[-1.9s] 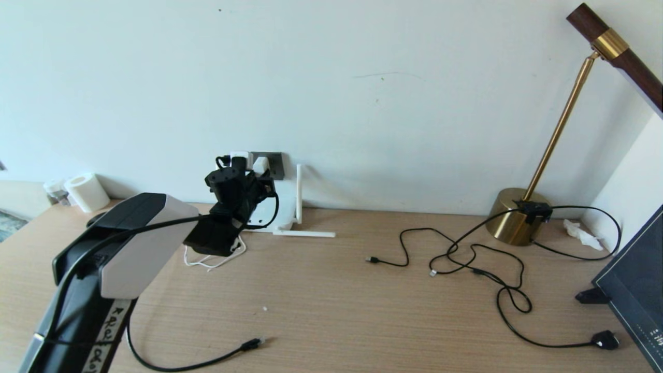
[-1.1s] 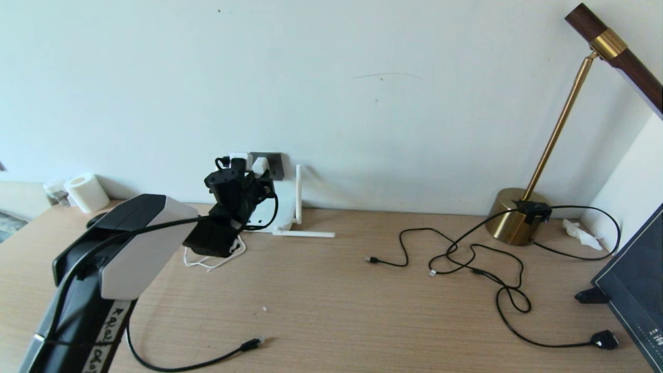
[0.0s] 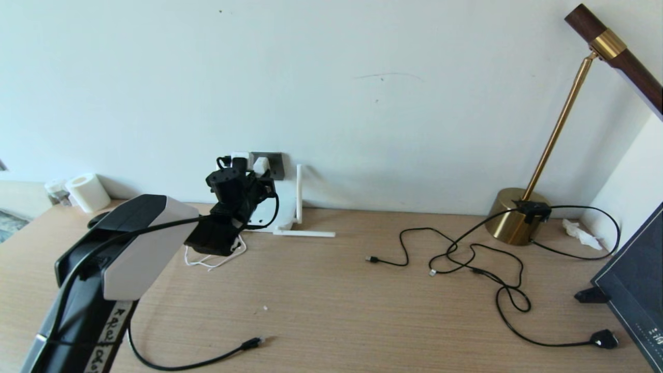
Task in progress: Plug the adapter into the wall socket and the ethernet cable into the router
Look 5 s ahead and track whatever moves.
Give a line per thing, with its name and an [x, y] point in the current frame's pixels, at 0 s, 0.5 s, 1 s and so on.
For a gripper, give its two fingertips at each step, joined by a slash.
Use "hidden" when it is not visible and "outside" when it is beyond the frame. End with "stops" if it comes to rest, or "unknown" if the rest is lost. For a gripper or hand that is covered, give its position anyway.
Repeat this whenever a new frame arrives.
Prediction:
left gripper: [253, 171]/[269, 170] [252, 171]/[269, 170] [242, 177]/[268, 176] [237, 180]/[279, 180] [234, 183]/[279, 183] [234, 191]/[284, 192] [224, 217]/[273, 224] [199, 296]/[257, 302] [190, 372]/[244, 372] [214, 368]/[233, 372] [219, 349]/[234, 372]

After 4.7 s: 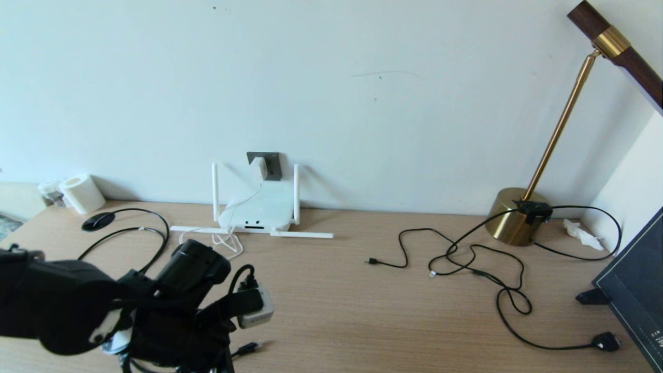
black ethernet cable: [138, 282] [138, 282] [138, 282] [138, 282] [138, 282] [140, 281] [149, 285] [169, 300] [194, 290] [203, 284] [206, 280]
left gripper: [219, 357]/[230, 372] [221, 343]/[238, 371] [227, 334]/[247, 362] [231, 334]/[251, 366] [236, 341]/[248, 364] [241, 347]/[246, 354] [252, 340]/[255, 346] [275, 327]/[276, 335] [314, 253]/[315, 259] [336, 241]/[337, 246] [352, 253]/[353, 258]

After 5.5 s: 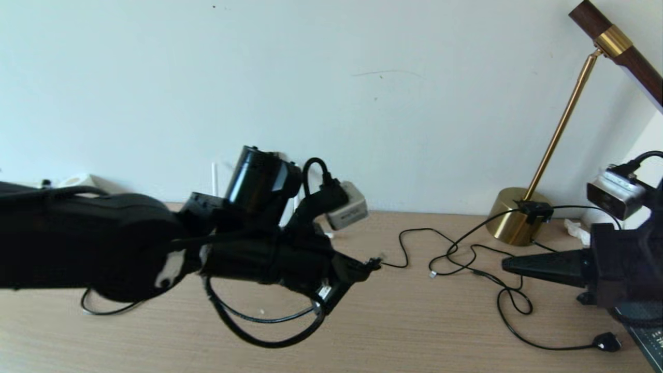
black ethernet cable: [209, 276] [233, 265] [236, 263] [239, 261] [244, 261] [249, 259] stops
left gripper: [368, 265]/[370, 271] [417, 248]/[419, 254] [425, 246]/[427, 252] [430, 244]/[432, 250] [443, 242]/[445, 249] [458, 247]/[460, 253] [464, 251]/[466, 257] [466, 252]/[468, 258] [466, 252]/[468, 259] [466, 250]/[470, 267] [464, 237]/[479, 295]
right gripper: [502, 263]/[507, 266] [490, 270]/[496, 273] [483, 261]/[493, 271] [475, 259]/[488, 270] [466, 259]/[479, 269] [460, 255]/[474, 264] [459, 254]/[473, 264] [462, 254]/[471, 261] stops

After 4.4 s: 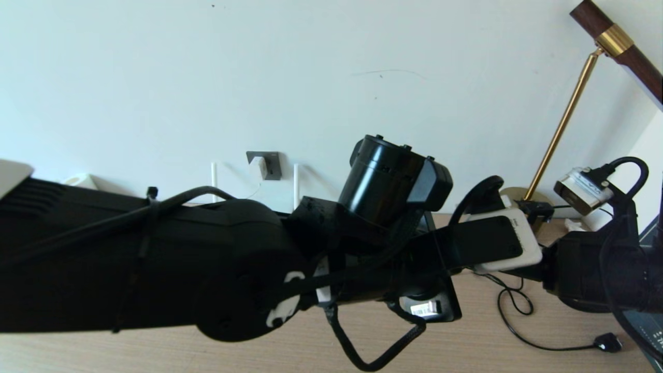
black ethernet cable: [254, 259] [254, 259] [256, 256] [253, 252] [247, 237] [253, 230] [258, 231] stops
left gripper: [466, 253]/[468, 260] [467, 240]/[478, 292] [456, 223]/[485, 307] [360, 183]/[399, 261] [334, 135]/[377, 196] [381, 156]/[419, 231] [401, 149]/[430, 225] [419, 141]/[440, 217] [424, 147]/[448, 226] [428, 153]/[455, 235] [422, 150]/[450, 229]
right gripper: [466, 256]/[469, 261] [466, 253]/[469, 259] [468, 245]/[470, 251] [452, 211]/[452, 220] [423, 182]/[424, 193] [429, 173]/[430, 182] [438, 176]/[439, 185] [447, 179]/[449, 189] stops

